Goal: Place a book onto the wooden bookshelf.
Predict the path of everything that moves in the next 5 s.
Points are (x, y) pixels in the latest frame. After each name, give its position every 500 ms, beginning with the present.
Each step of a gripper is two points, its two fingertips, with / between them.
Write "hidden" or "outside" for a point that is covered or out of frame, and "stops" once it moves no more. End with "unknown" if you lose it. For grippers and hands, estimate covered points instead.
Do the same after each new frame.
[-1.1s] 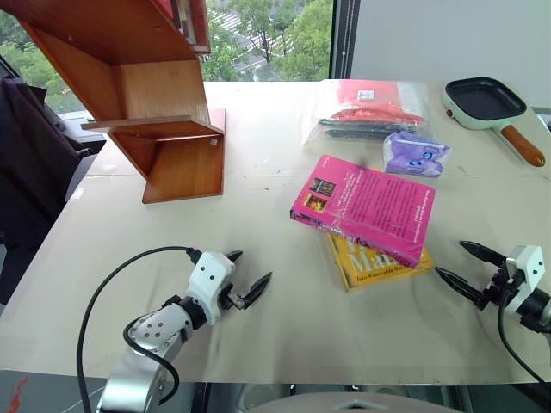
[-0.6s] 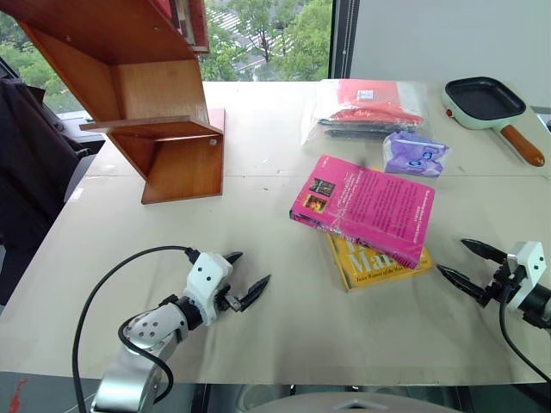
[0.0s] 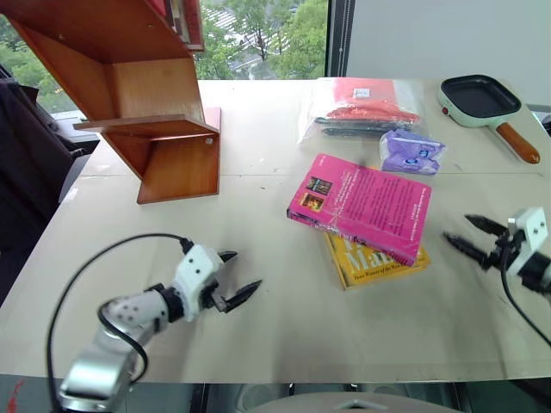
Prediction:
pink paperback book: (362, 206) (358, 208) (354, 210) (350, 213) (347, 214) (351, 213) (356, 212) (360, 211) (354, 191) (319, 101) (289, 43)
left gripper: (238, 253)/(263, 280) (235, 225)/(258, 258) (239, 210)/(260, 248) (242, 199)/(261, 241) (241, 206)/(260, 248) (273, 213)/(286, 229) (312, 221)/(319, 209) (327, 230)/(336, 213) (323, 211)/(328, 199) (292, 141)/(293, 125) (256, 65)/(247, 43)
right gripper: (464, 215)/(442, 233) (449, 198)/(438, 208) (430, 200)/(425, 209) (414, 204)/(412, 211) (404, 213)/(402, 219) (428, 225)/(423, 249) (450, 240)/(440, 284) (461, 248)/(446, 293) (463, 240)/(446, 285) (462, 206)/(447, 246) (440, 148)/(436, 180)

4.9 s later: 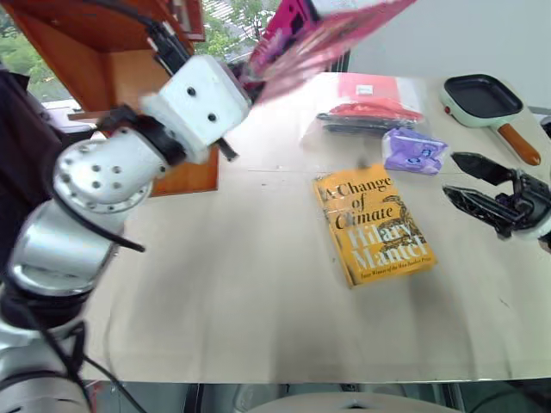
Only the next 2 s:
pink paperback book: (314, 39) (189, 59) (133, 98) (112, 102) (127, 101)
left gripper: (281, 63)/(271, 42) (155, 71)/(150, 47) (117, 104)/(112, 86) (102, 120)/(92, 85) (84, 131)/(57, 86)
right gripper: (449, 155)/(443, 188) (405, 122)/(408, 151) (388, 122)/(393, 151) (389, 127)/(392, 157) (395, 122)/(395, 151)

